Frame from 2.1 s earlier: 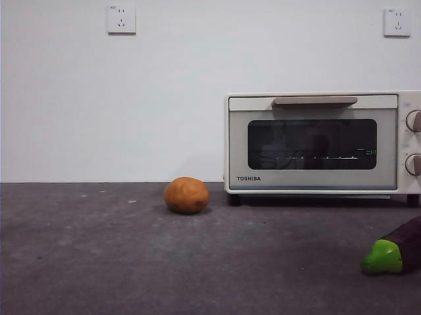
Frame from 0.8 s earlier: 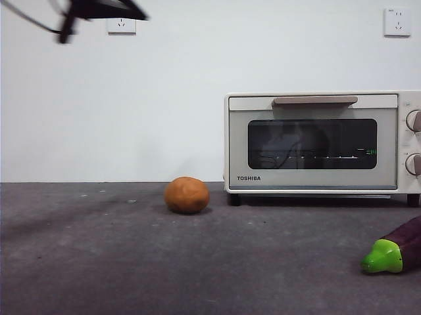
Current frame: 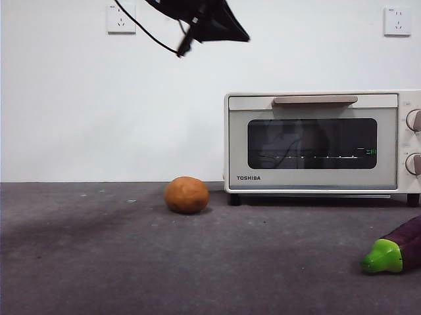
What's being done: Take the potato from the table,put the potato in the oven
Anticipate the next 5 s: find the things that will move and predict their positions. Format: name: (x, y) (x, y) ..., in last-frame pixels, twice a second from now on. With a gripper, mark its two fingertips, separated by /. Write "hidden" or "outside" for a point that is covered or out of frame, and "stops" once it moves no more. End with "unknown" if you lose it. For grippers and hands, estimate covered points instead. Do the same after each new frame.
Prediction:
oven door with glass window: (313, 142) (313, 142) (313, 142) (313, 142) (313, 142) (313, 142) (316, 142) (323, 152) (330, 177) (334, 198) (334, 198)
left gripper: (247, 41)/(249, 39) (275, 79)/(277, 77) (302, 76)/(304, 74) (295, 96)/(298, 94) (297, 96)/(299, 94) (299, 97)/(302, 95) (305, 100)/(308, 97) (325, 132)/(329, 130) (323, 165)/(327, 163) (310, 141)/(314, 140) (311, 99)/(315, 98)

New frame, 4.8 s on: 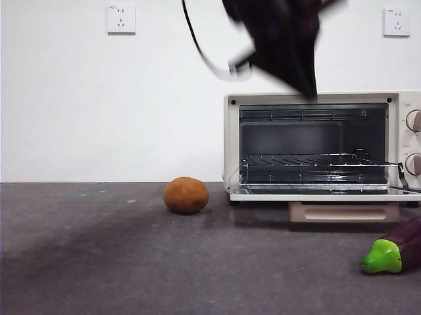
right gripper: outside outside outside outside (143, 0)/(196, 37) (135, 48)/(195, 63) (132, 96)/(190, 101) (138, 154)/(192, 148) (148, 186)/(199, 176) (154, 211)/(205, 199) (173, 207)/(209, 200)

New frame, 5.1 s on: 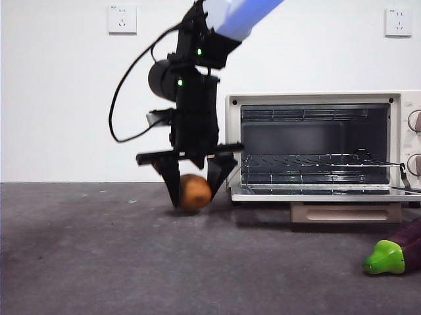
brown potato: (191, 192) (169, 103) (229, 94) (331, 105) (337, 121) (317, 133) (320, 137) (320, 145) stops
left gripper: outside outside outside outside outside outside outside outside outside (141, 23)/(145, 20) (201, 111)/(203, 108)
right gripper: (176, 207)/(210, 200) (152, 117)/(189, 116) (217, 113)/(253, 93) (310, 121)/(357, 115) (313, 133)/(359, 135) (295, 145)/(334, 148) (297, 146)/(338, 148) (289, 142)/(343, 147) (295, 121)/(355, 124) outside outside

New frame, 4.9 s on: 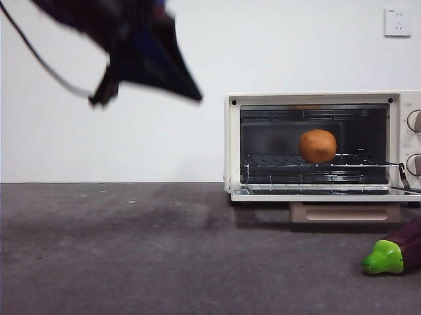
brown potato: (318, 146) (318, 146) (318, 146) (318, 146) (316, 143) (312, 136) (309, 137) (308, 141) stops
oven door with glass window: (334, 198) (334, 198) (334, 198) (334, 196) (333, 185) (325, 151) (320, 144) (315, 143) stops
left gripper: (199, 101)/(201, 98) (215, 178)/(217, 174) (224, 217)/(226, 214) (235, 208)/(237, 205) (240, 195)/(242, 192) (255, 152)/(256, 150) (257, 124)/(259, 122) (245, 117)/(247, 114) (233, 97)/(235, 95) (180, 13)/(182, 11) outside

